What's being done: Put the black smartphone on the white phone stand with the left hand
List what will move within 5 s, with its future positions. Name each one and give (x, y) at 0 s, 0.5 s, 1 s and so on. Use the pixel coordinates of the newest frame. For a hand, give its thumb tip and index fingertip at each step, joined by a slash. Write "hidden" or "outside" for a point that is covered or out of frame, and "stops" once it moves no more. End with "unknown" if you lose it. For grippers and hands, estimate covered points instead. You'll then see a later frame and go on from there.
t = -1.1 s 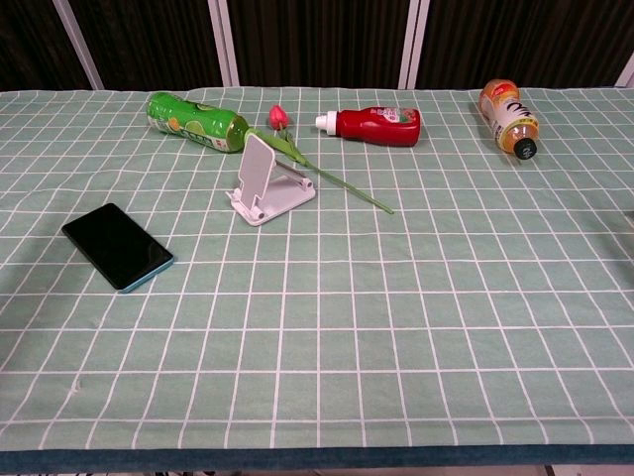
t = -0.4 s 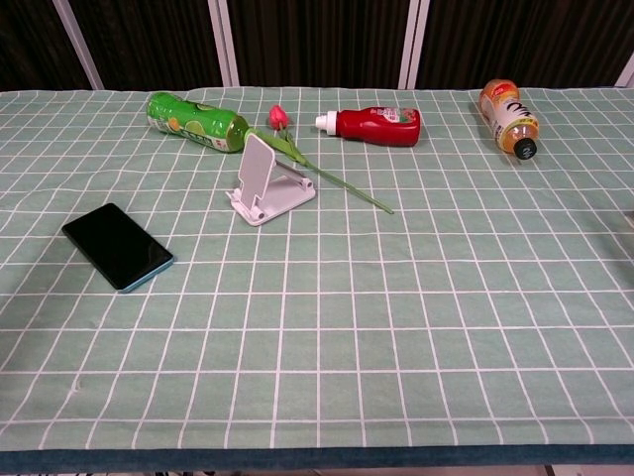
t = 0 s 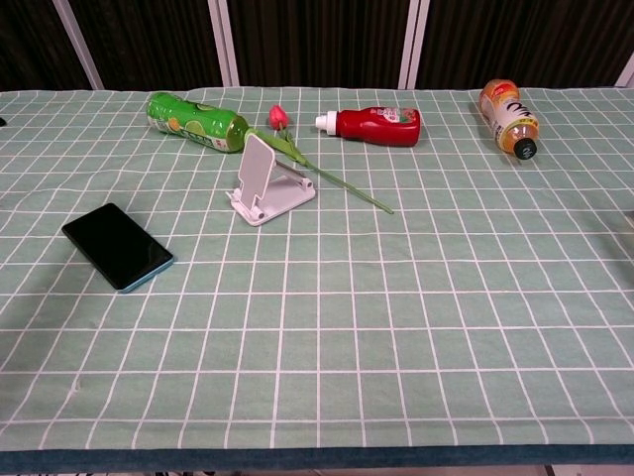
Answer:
black smartphone: (118, 248) (118, 248) (118, 248) (118, 248) (118, 248) (118, 248) (124, 234) (148, 191) (187, 142) (233, 121) (252, 125)
left robot hand: outside (11, 242)/(96, 177) (47, 258)/(126, 199) (71, 268)/(142, 216) (85, 274)/(148, 226) (93, 269)/(148, 230) (100, 254)/(151, 216) (133, 217)/(166, 171) (186, 172)/(193, 121) (242, 143)/(230, 104) (266, 140)/(245, 110)

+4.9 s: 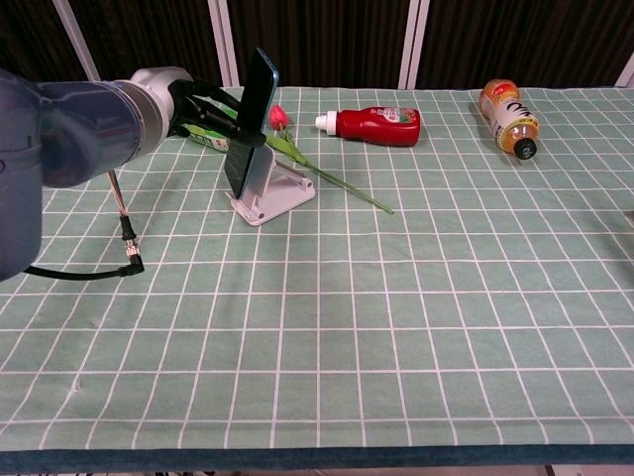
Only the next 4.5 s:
black smartphone: (252, 125) (254, 127) (248, 131) (248, 136) (250, 140) (252, 144) (253, 145) stops
left robot hand: (265, 140)/(245, 109) (269, 139)/(246, 113) (264, 141)/(241, 118) (264, 147)/(242, 123) (265, 152)/(243, 126) (266, 156)/(245, 129) (267, 158)/(246, 130) (267, 164)/(248, 133) (262, 167)/(230, 120) (233, 171)/(200, 112)

